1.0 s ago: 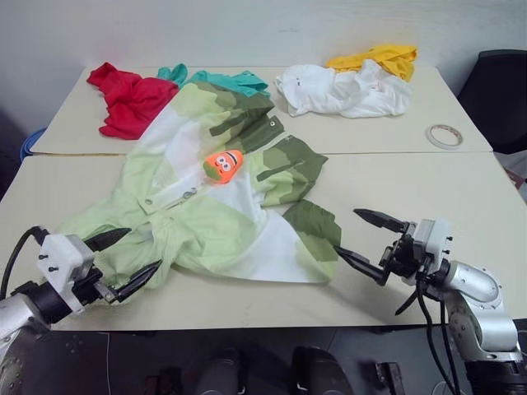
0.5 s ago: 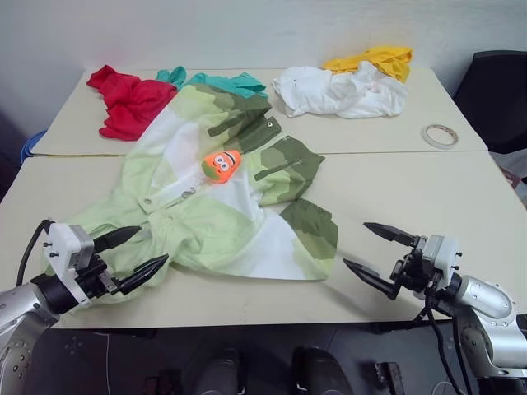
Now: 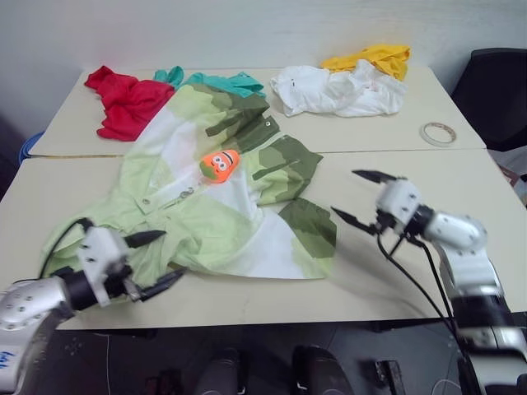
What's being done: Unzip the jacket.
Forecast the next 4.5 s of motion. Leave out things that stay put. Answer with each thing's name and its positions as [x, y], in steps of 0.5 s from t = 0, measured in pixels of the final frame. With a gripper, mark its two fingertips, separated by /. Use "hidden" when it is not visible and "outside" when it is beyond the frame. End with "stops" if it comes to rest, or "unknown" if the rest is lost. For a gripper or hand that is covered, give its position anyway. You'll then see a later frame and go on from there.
green and white hooded jacket: [200, 197] [189, 200] [194, 202] [223, 210] [240, 232] [240, 235] [245, 235] [249, 235] [245, 236] [241, 237]
orange carrot plush zipper charm: [221, 166] [209, 166] [218, 170] [261, 190] [284, 225] [284, 225] [312, 224] [347, 224] [492, 221] [447, 235]
left gripper: [166, 232]/[186, 270] [206, 240]/[218, 273] [207, 244]/[205, 264] [194, 260]/[194, 263] [196, 272]/[191, 280] [153, 268]/[163, 304] [181, 229]/[193, 264] [203, 210]/[217, 239] [191, 218]/[208, 244] [186, 228]/[201, 261]
right gripper: [351, 171]/[330, 207] [297, 161]/[286, 185] [297, 183]/[293, 192] [358, 231]/[357, 237] [375, 296]/[372, 304] [413, 240]/[408, 281] [368, 222]/[363, 250] [352, 224]/[349, 234] [502, 221]/[495, 230] [472, 229]/[451, 248]

